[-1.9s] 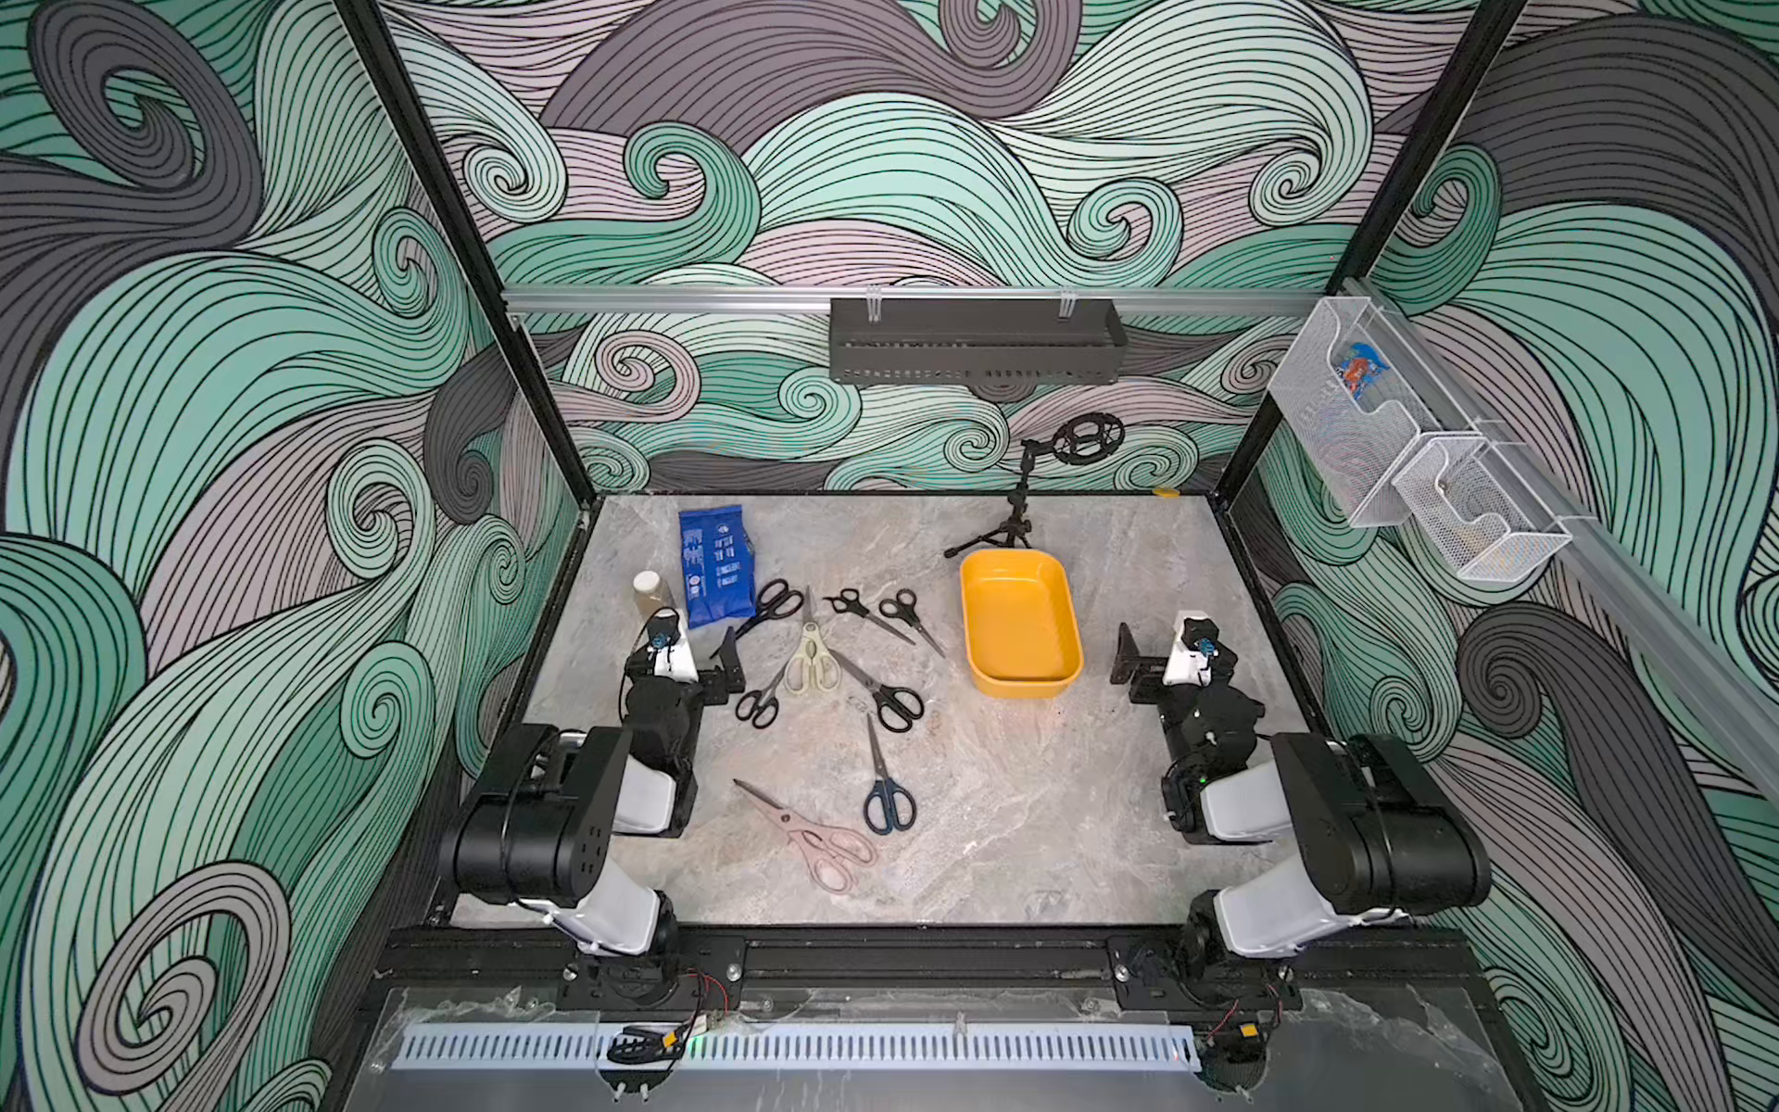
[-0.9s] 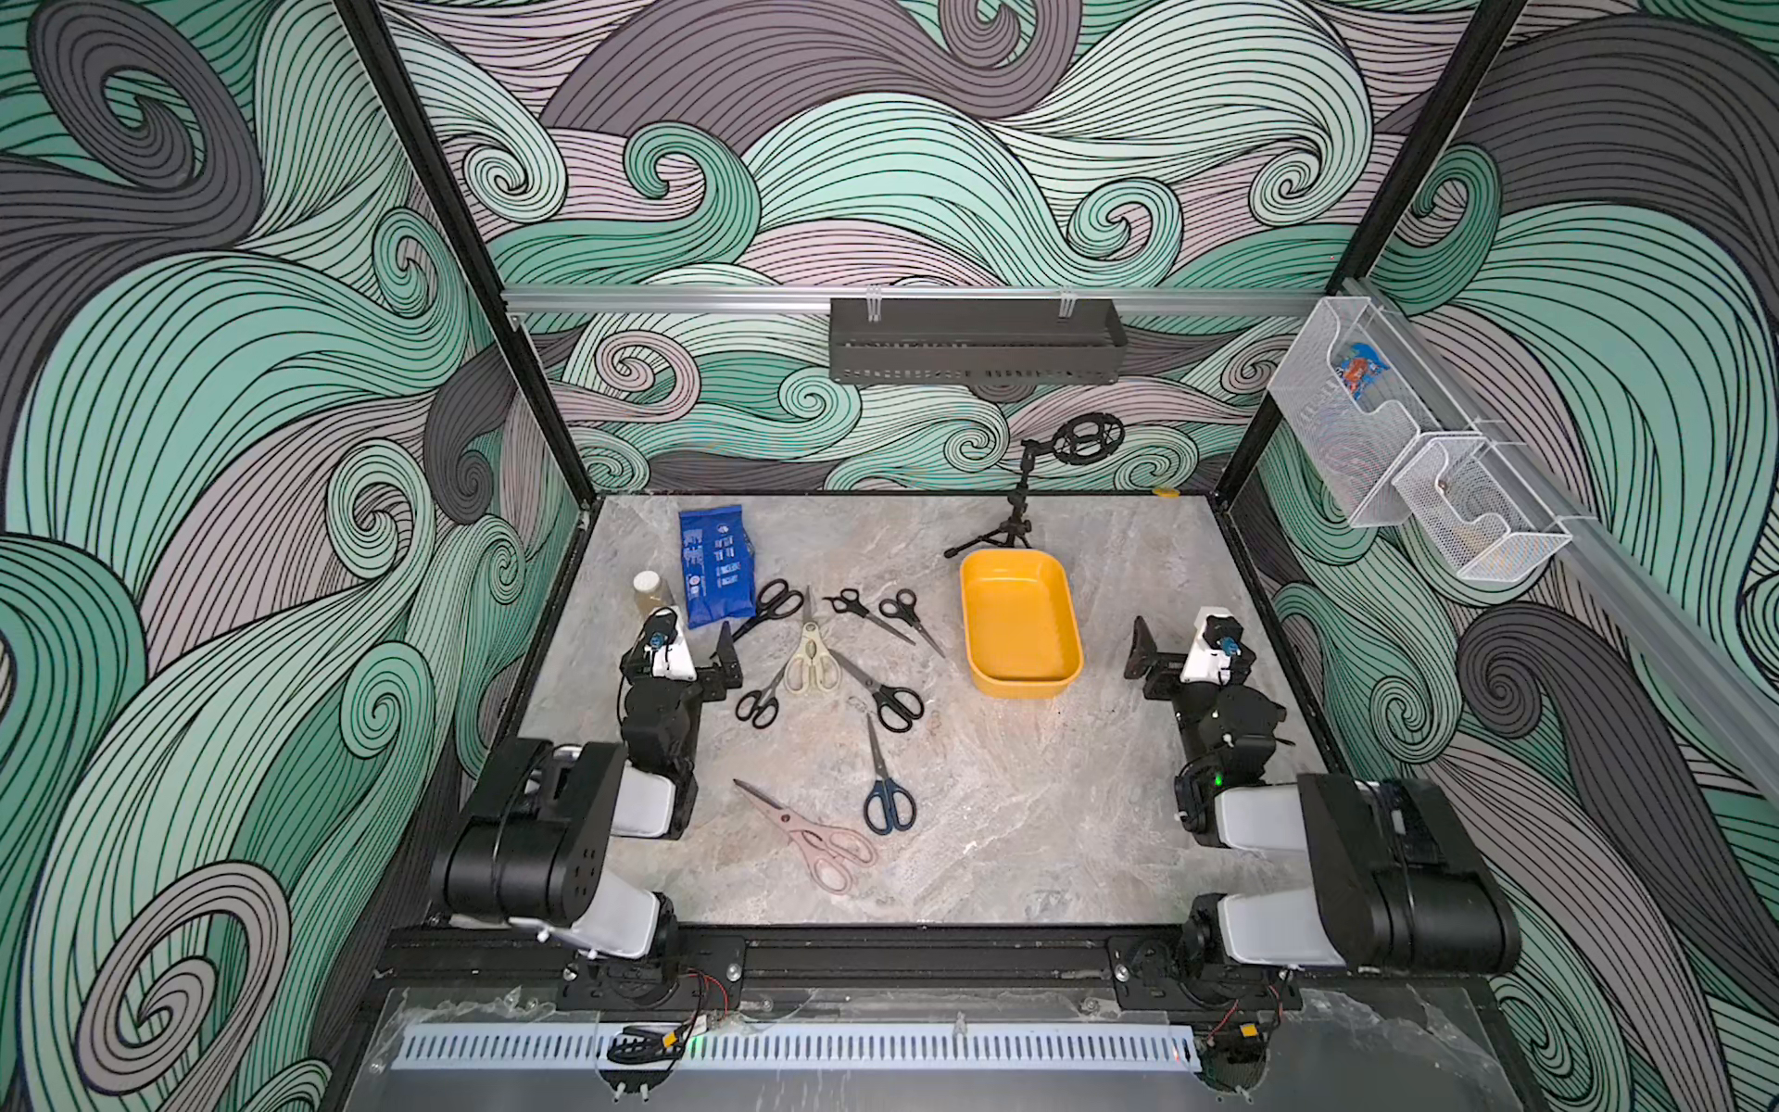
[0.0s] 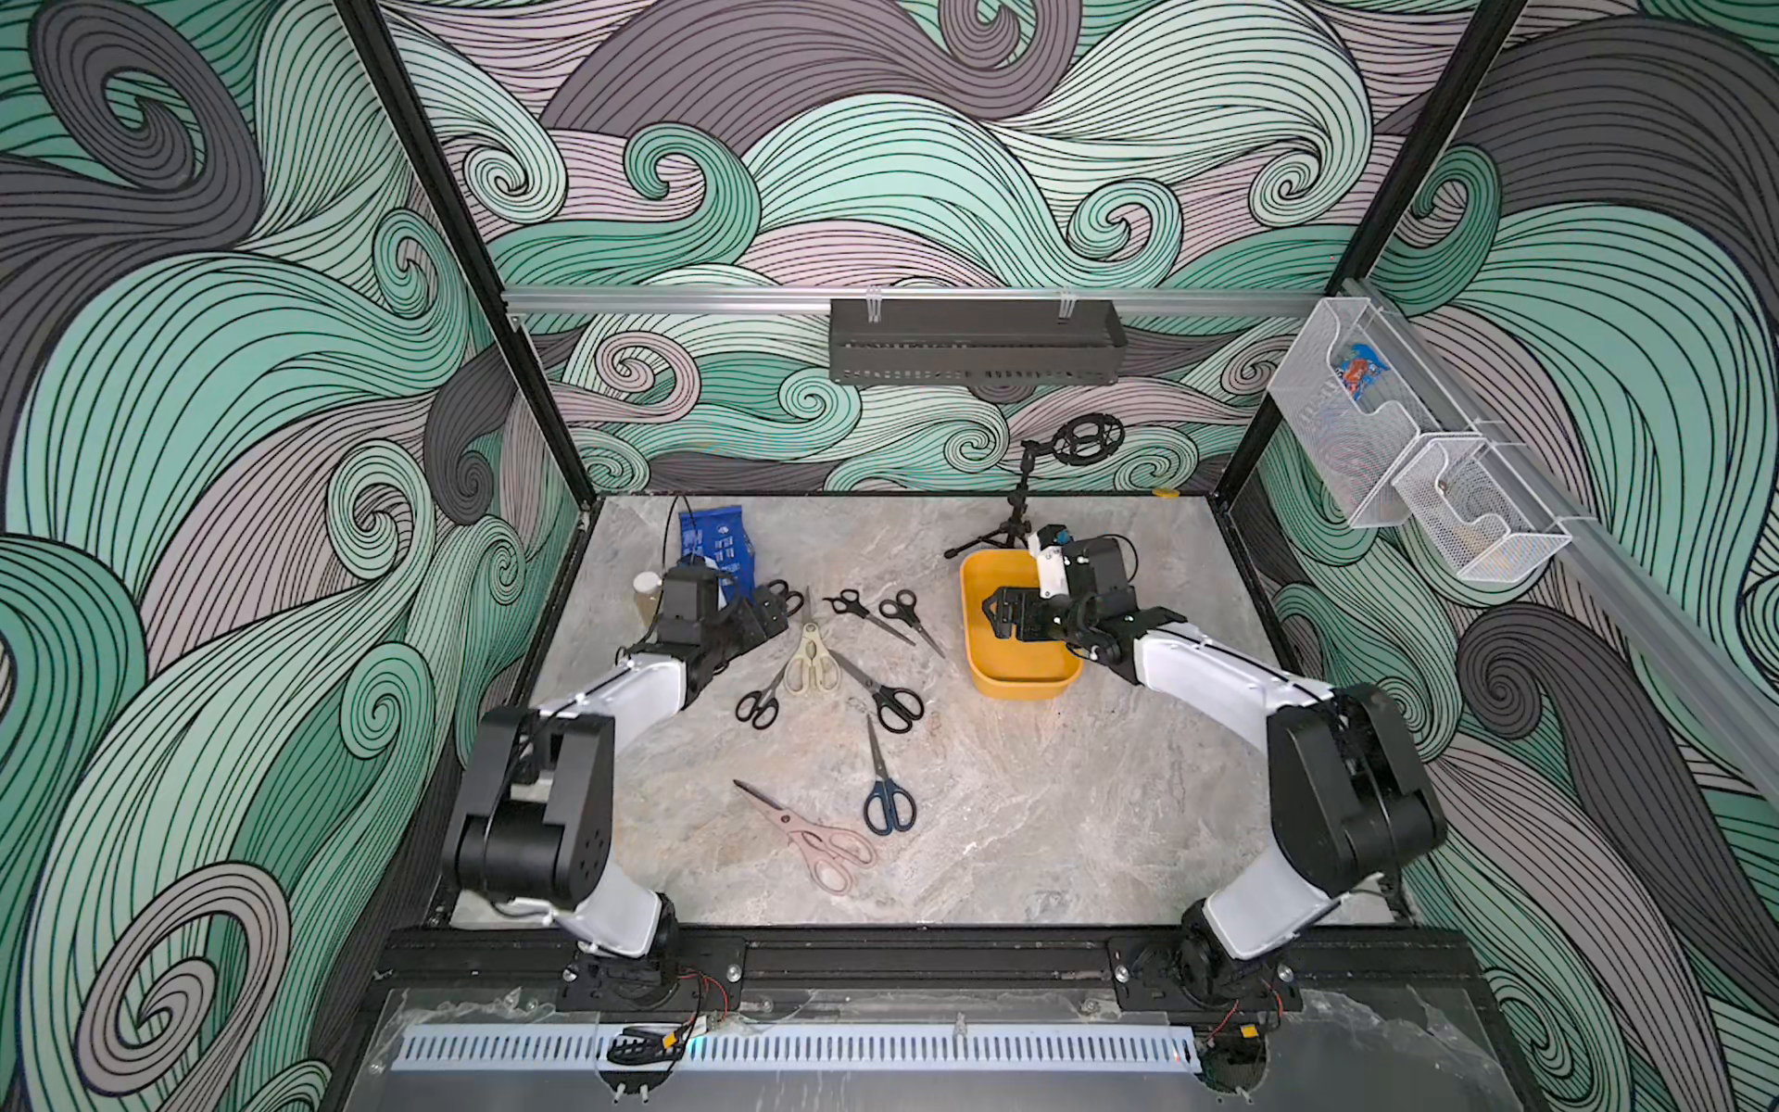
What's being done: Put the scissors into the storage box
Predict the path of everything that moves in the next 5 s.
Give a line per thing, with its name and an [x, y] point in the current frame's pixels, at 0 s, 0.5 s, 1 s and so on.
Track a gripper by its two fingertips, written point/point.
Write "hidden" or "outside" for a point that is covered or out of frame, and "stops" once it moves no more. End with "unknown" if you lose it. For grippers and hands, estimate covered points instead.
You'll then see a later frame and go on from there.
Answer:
yellow storage box: [1020, 620] [1020, 620] [1023, 656] stops
robot's left gripper: [735, 634]/[784, 604] [722, 641]/[755, 601] [726, 638]/[756, 598] [727, 638]/[757, 598] [749, 669]/[784, 632] [734, 678]/[769, 640] [729, 676]/[764, 638] stops
robot's right gripper: [983, 605]/[1035, 605] [939, 648]/[987, 643] [958, 719]/[1009, 710] [949, 662]/[1008, 651] [906, 688]/[938, 673] [883, 699]/[910, 674] [870, 694]/[894, 667] [872, 697]/[892, 673] [876, 697]/[894, 674] stops

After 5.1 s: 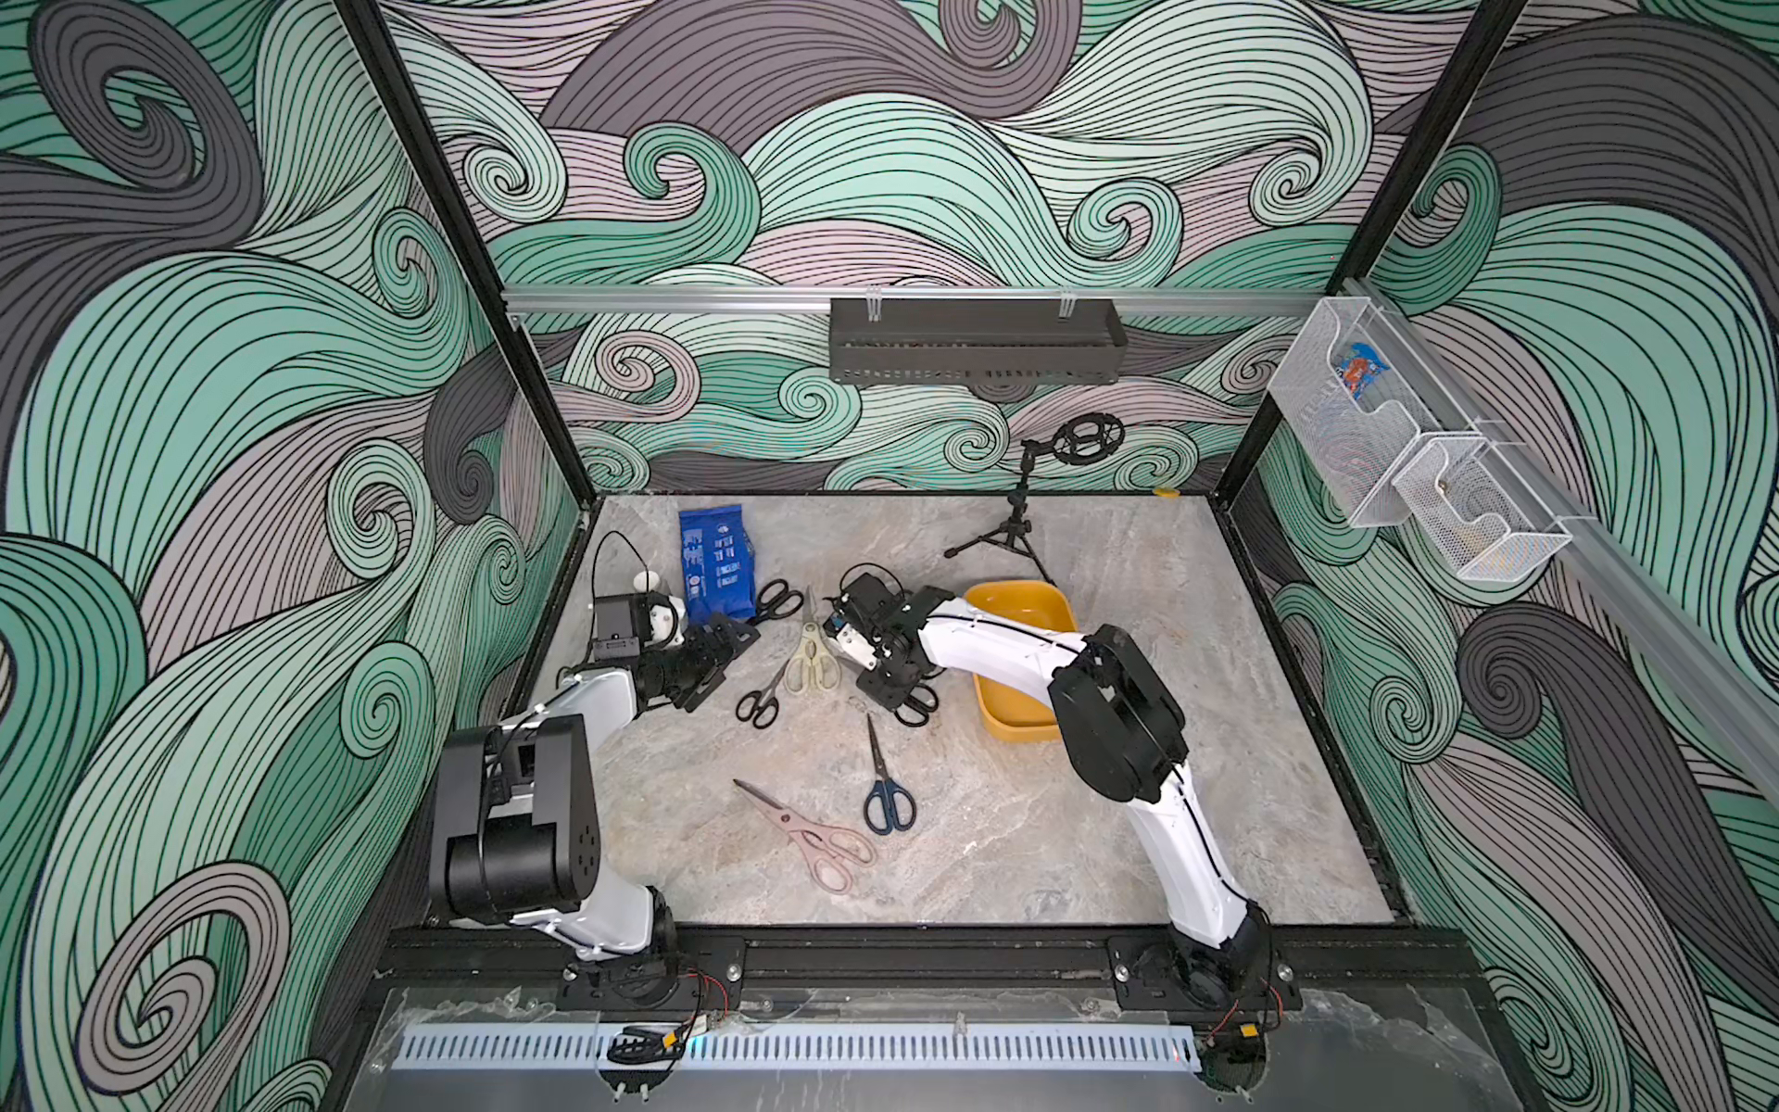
large black-handled scissors: [895, 689] [898, 690] [904, 692] [906, 692] [906, 692] [906, 692] [907, 687] [912, 645] [947, 638] [1002, 655] [1032, 674]
robot's left gripper: [724, 675]/[756, 635] [722, 674]/[754, 633] [723, 674]/[754, 633] [724, 676]/[755, 634] [724, 676]/[755, 634] [722, 675]/[752, 634] [721, 675]/[751, 634] [720, 675]/[749, 634] [765, 688]/[803, 654] [789, 698]/[837, 675] [775, 694]/[827, 673]
robot's right gripper: [888, 694]/[897, 682] [891, 692]/[900, 681] [905, 693]/[908, 690] [912, 711]/[927, 696] [904, 729]/[921, 711] [909, 733]/[923, 717] [911, 727]/[914, 724] [894, 683]/[897, 680] [994, 637]/[998, 635] [1030, 676]/[1034, 674] [1018, 702]/[1022, 701]

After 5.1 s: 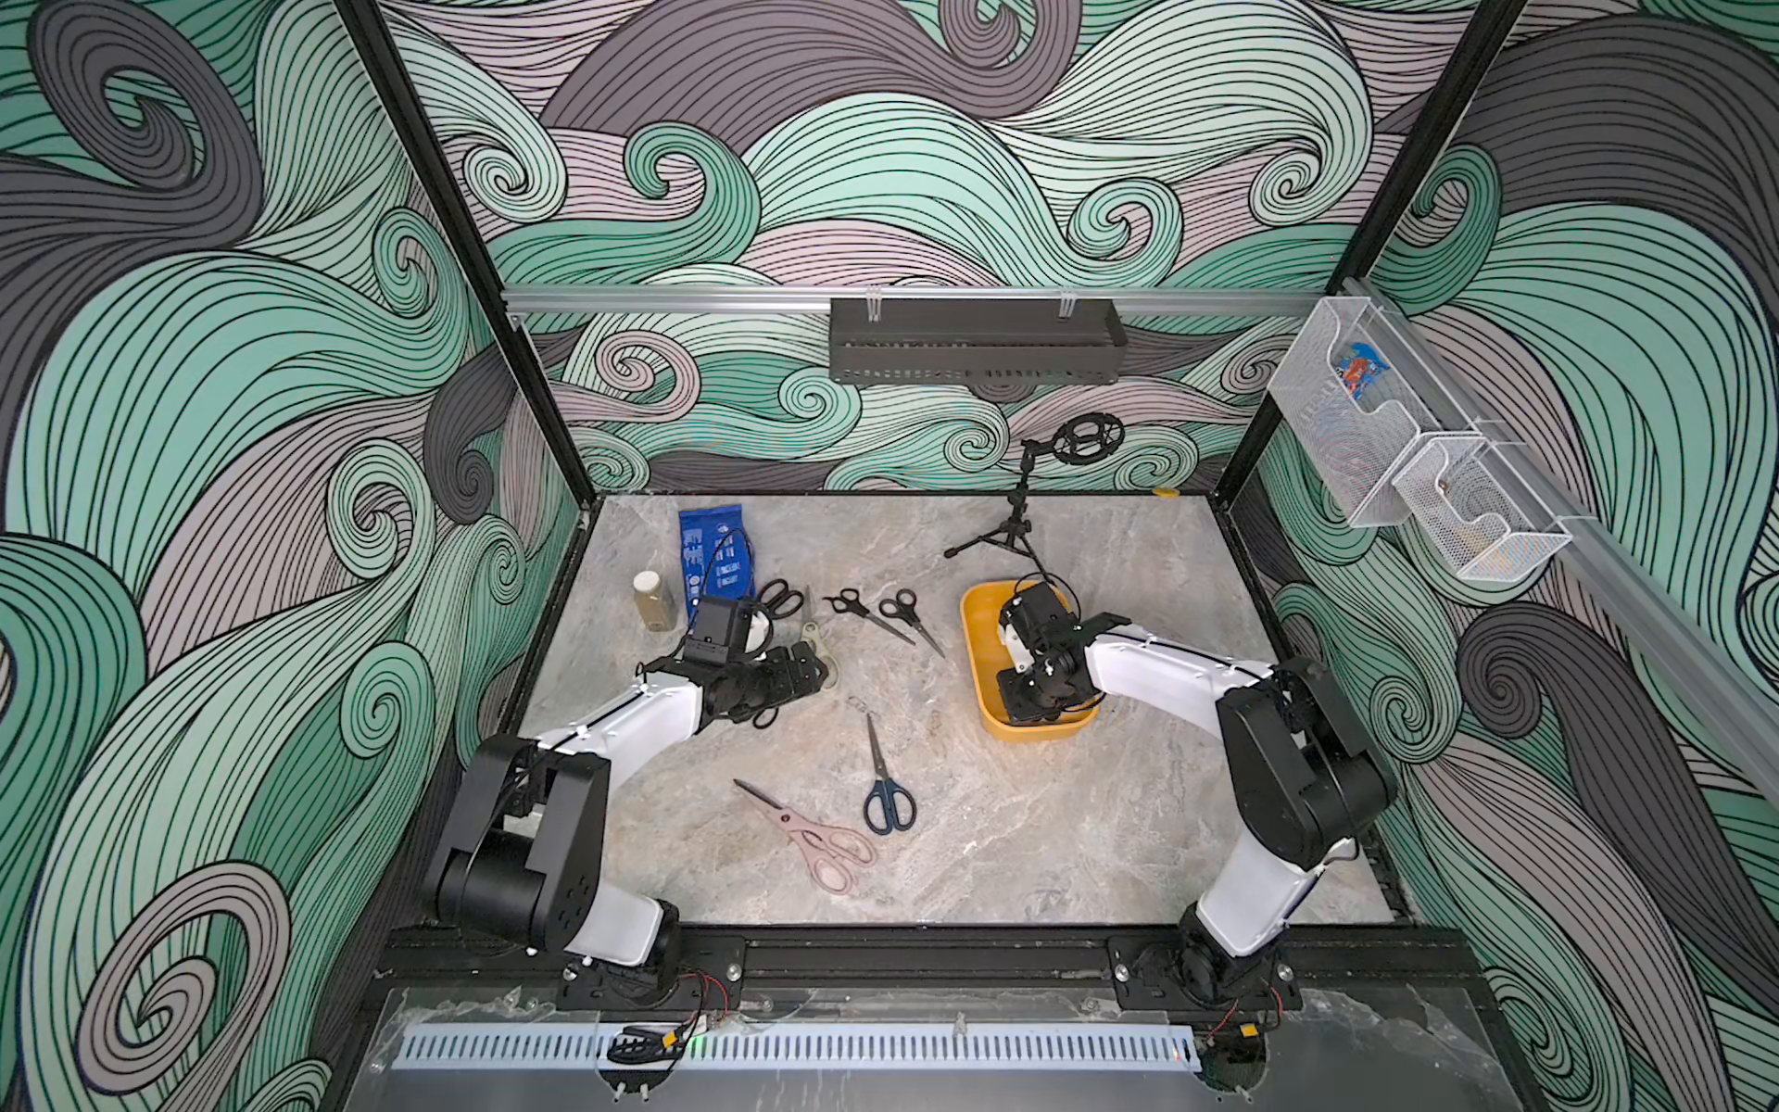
blue-handled scissors: [884, 787] [884, 787] [884, 787] [884, 787] [883, 785] [881, 781] [881, 784] [882, 780] [902, 728] [965, 651] [1017, 652]
robot's left gripper: [774, 694]/[826, 672] [773, 694]/[825, 672] [753, 688]/[803, 662] [726, 673]/[772, 641] [727, 672]/[773, 640] [727, 672]/[772, 639] [727, 671]/[772, 638] [726, 671]/[770, 637] [726, 673]/[771, 639] [762, 683]/[806, 654] [776, 706]/[822, 679]
robot's right gripper: [1017, 706]/[1021, 705] [1006, 693]/[1032, 688] [931, 709]/[958, 694] [904, 812]/[926, 792] [906, 810]/[925, 793] [896, 803]/[915, 787] [900, 796]/[909, 787] [902, 789]/[906, 786] [903, 740]/[907, 736] [996, 639]/[1000, 637] [1043, 667]/[1047, 665]

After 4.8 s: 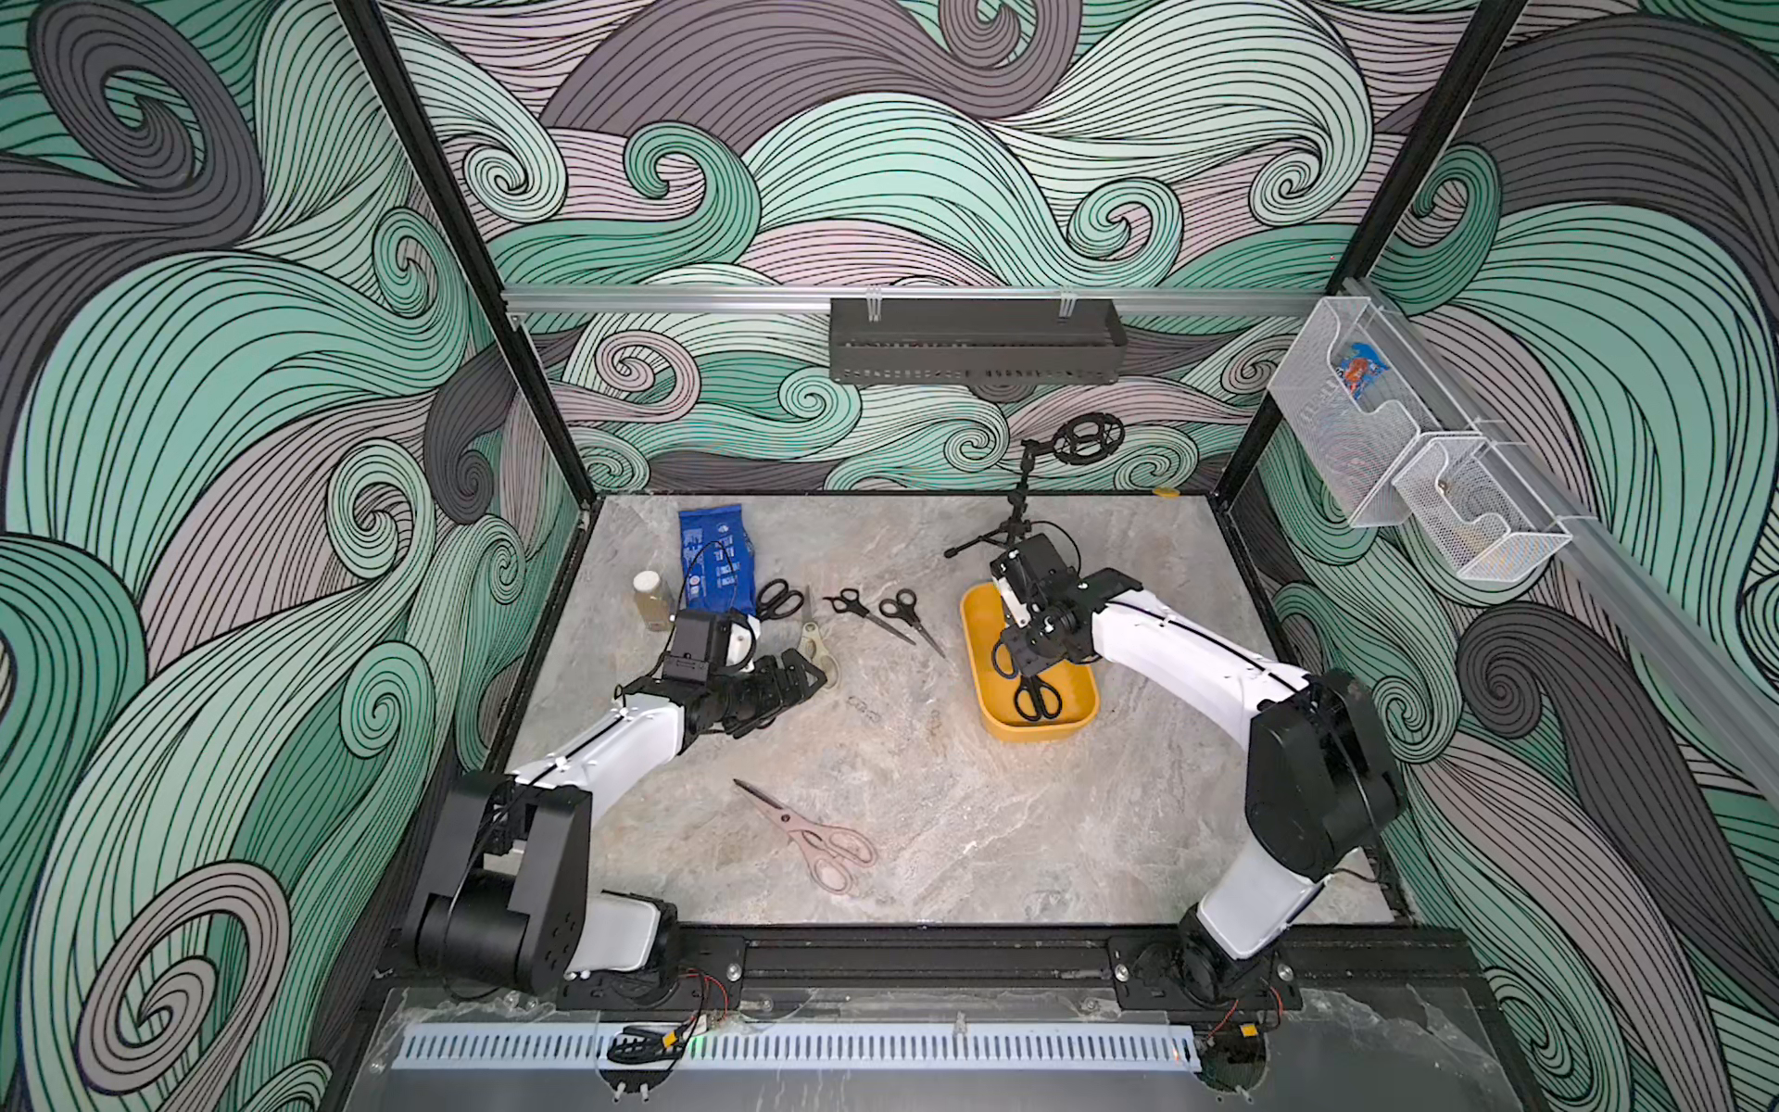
blue-handled scissors: [1015, 637] [1019, 669] [1016, 682] stops
pink scissors: [814, 840] [814, 840] [814, 840] [814, 840] [814, 840] [814, 840] [814, 840] [814, 840] [818, 821] [834, 731] [950, 669]
robot's left gripper: [777, 706]/[823, 678] [775, 704]/[821, 677] [770, 697]/[817, 670] [766, 697]/[814, 669] [716, 694]/[764, 658] [674, 700]/[720, 656] [672, 700]/[718, 656] [671, 700]/[716, 656] [671, 700]/[716, 656] [688, 704]/[730, 662] [731, 700]/[775, 666]
robot's right gripper: [1034, 647]/[1039, 644] [1041, 679]/[1045, 677] [1036, 701]/[1045, 697] [1011, 665]/[1037, 654] [896, 738]/[920, 715] [848, 844]/[864, 814] [853, 848]/[865, 822] [849, 844]/[857, 828] [852, 835]/[853, 831] [871, 746]/[874, 743] [1010, 655]/[1013, 654]

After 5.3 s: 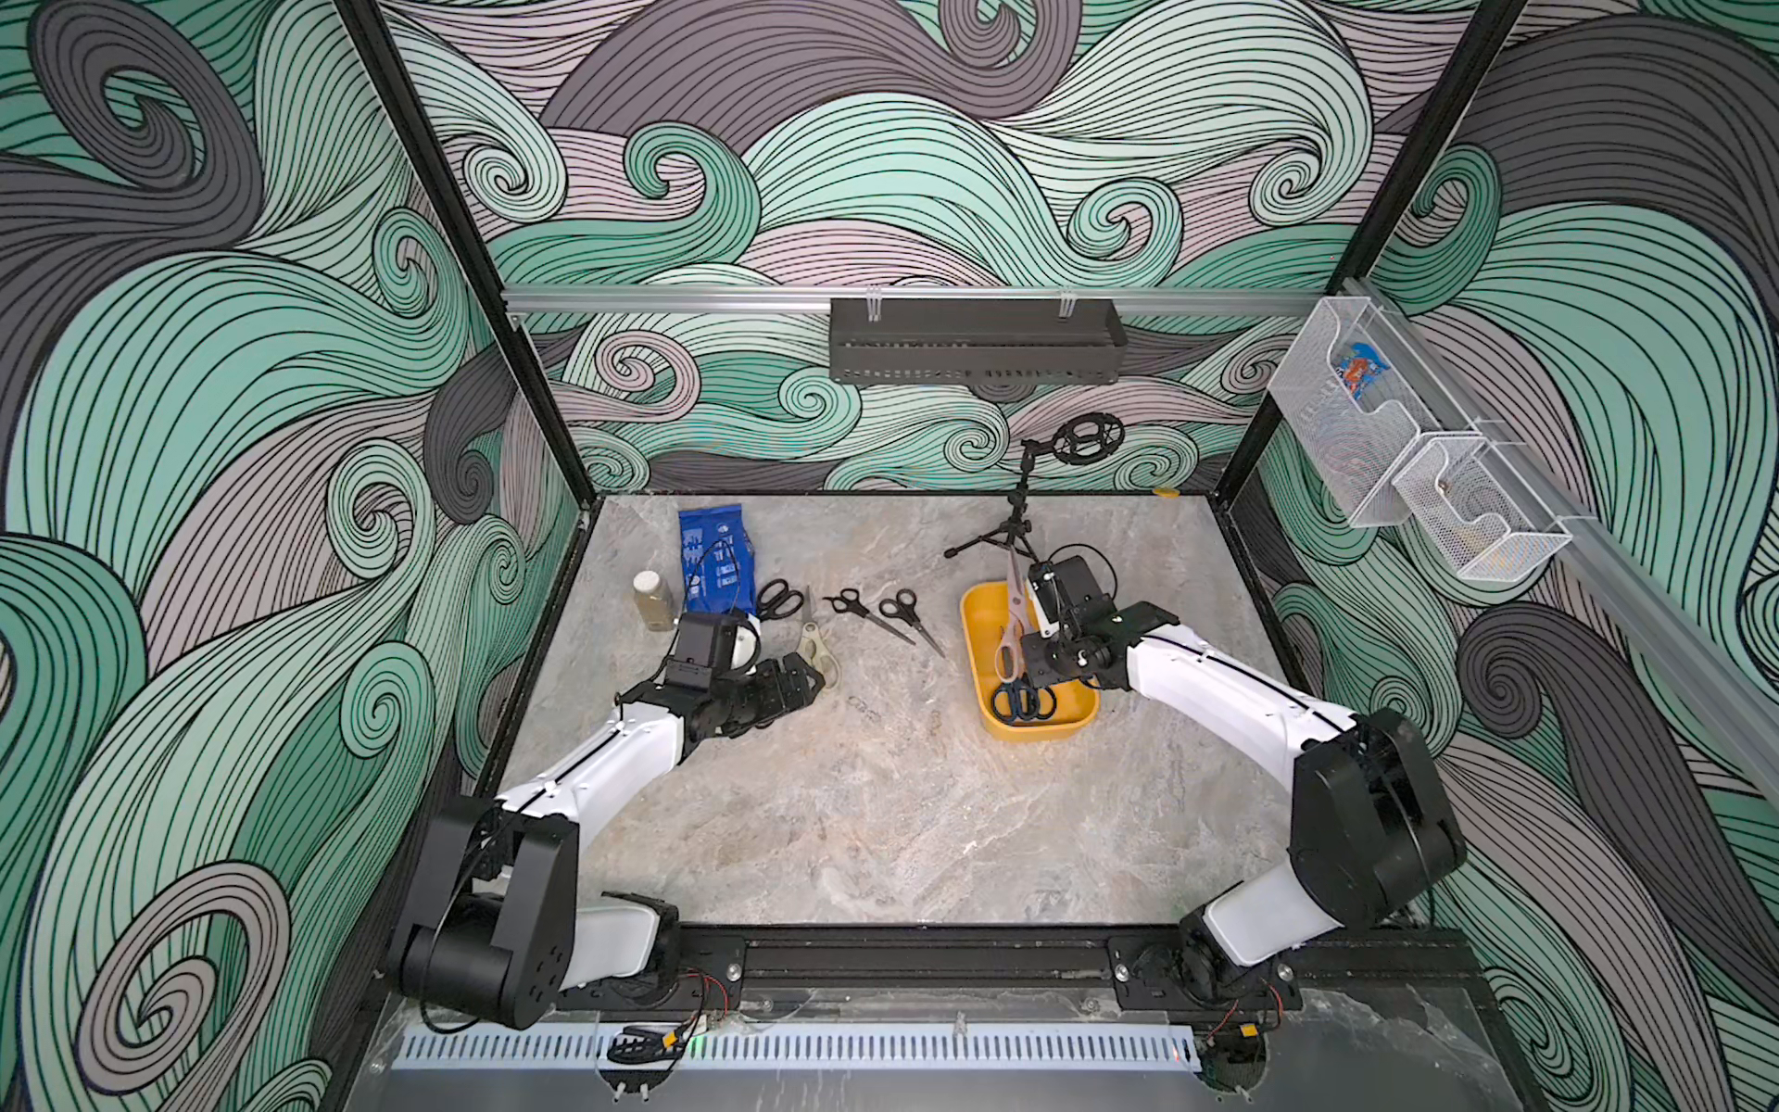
pink scissors: [1020, 631] [1027, 673] stops
cream kitchen scissors: [812, 653] [812, 653] [812, 653] [812, 653] [812, 653] [812, 653] [814, 653] [823, 653] [823, 652] [831, 640] [855, 625]
robot's left gripper: [771, 704]/[821, 681] [758, 677]/[814, 661] [753, 686]/[797, 677] [757, 680]/[787, 675] [775, 684]/[794, 682] [778, 683]/[794, 683] [785, 685]/[799, 685] [793, 681]/[797, 681] [793, 683]/[797, 683] [795, 666]/[799, 666] [824, 662]/[828, 661]
robot's right gripper: [1044, 657]/[1048, 656] [1051, 697]/[1055, 696] [1043, 704]/[1060, 699] [1038, 638]/[1071, 631] [1020, 631]/[1053, 625] [1019, 636]/[1051, 631] [1019, 642]/[1051, 636] [1021, 649]/[1053, 644] [1015, 641]/[1048, 635] [972, 651]/[1003, 647] [925, 658]/[950, 650]

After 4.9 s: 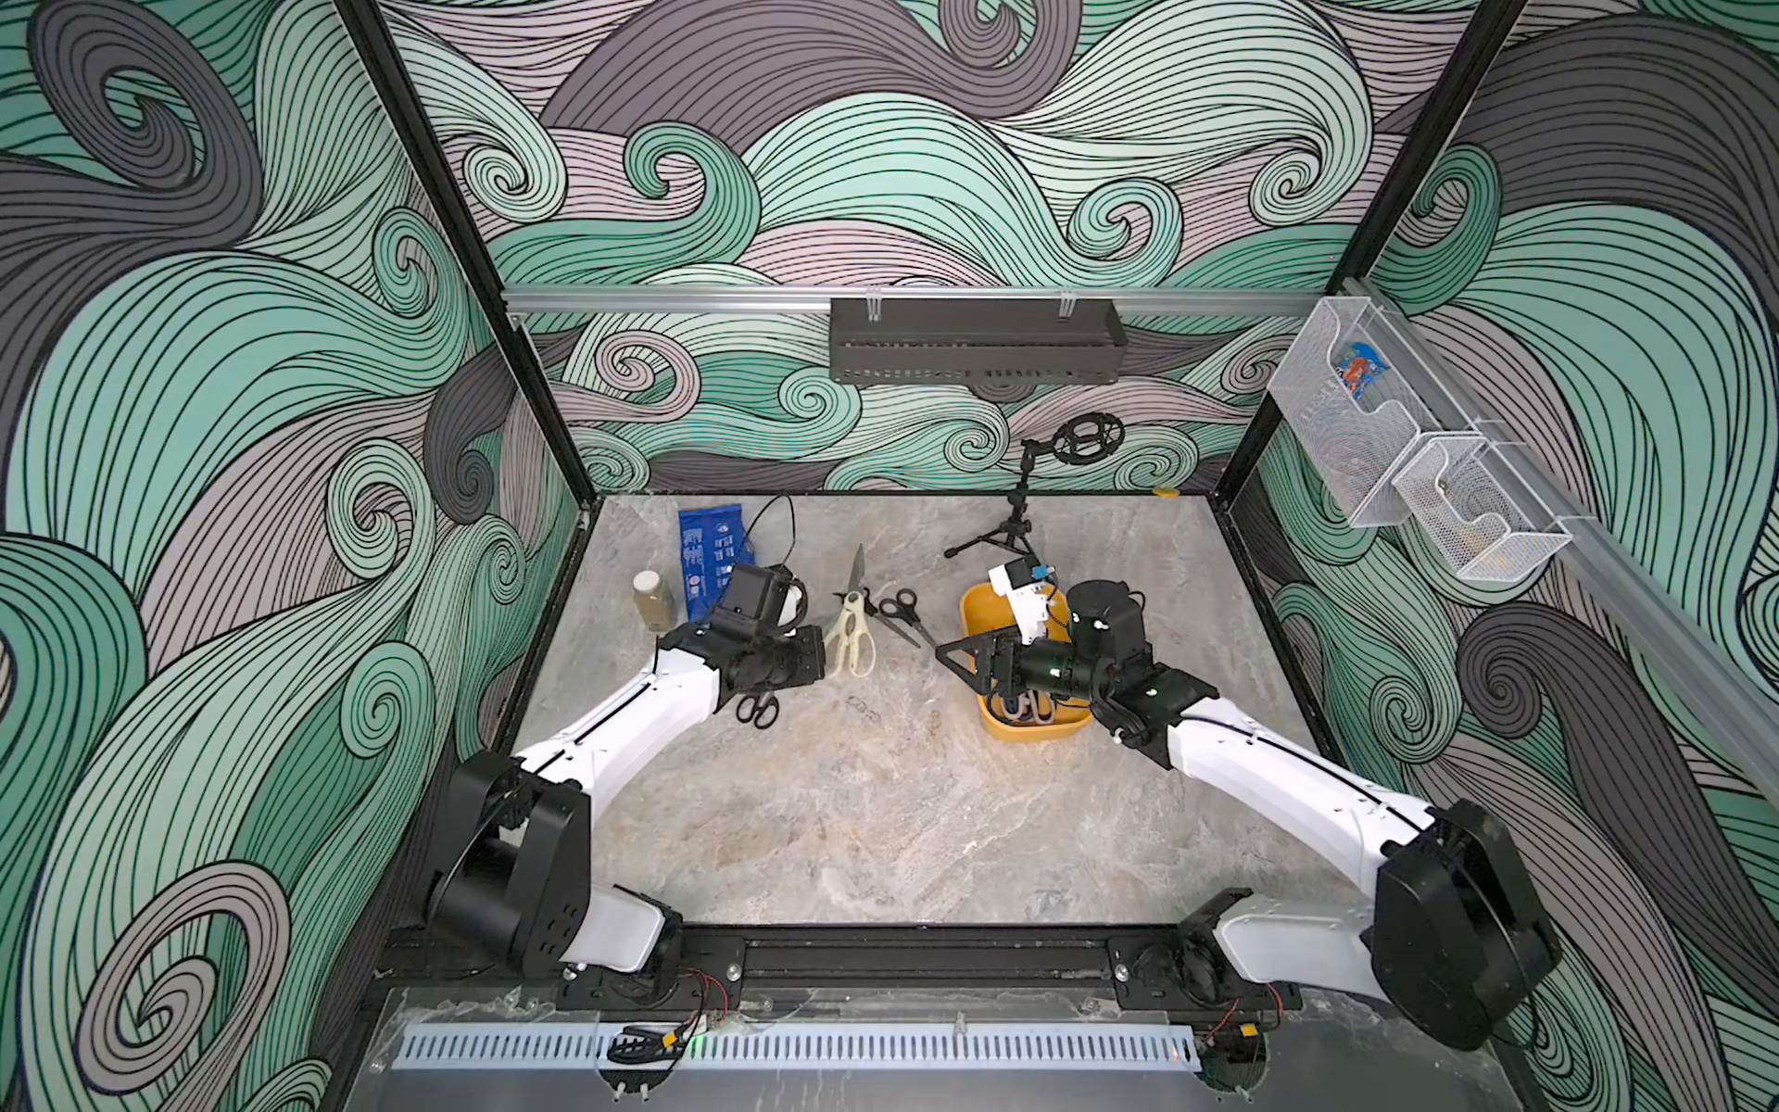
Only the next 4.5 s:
cream kitchen scissors: [851, 623] [873, 634] [887, 631] [884, 634] [956, 600] [1026, 631] [1015, 670] stops
robot's left gripper: [820, 661]/[824, 660] [845, 675]/[849, 674] [857, 672]/[861, 671] [851, 672]/[877, 667] [808, 646]/[847, 638] [732, 655]/[770, 635] [705, 683]/[738, 656] [703, 699]/[732, 673] [717, 706]/[732, 696] [724, 712]/[740, 705]
robot's right gripper: [936, 653]/[961, 645] [896, 669]/[916, 661] [898, 667]/[908, 663] [902, 665]/[907, 664] [972, 631]/[976, 631] [1040, 653]/[1045, 654] [1032, 692]/[1037, 694] [1025, 689]/[1037, 693] [1035, 657]/[1055, 662] [1038, 646]/[1058, 651]

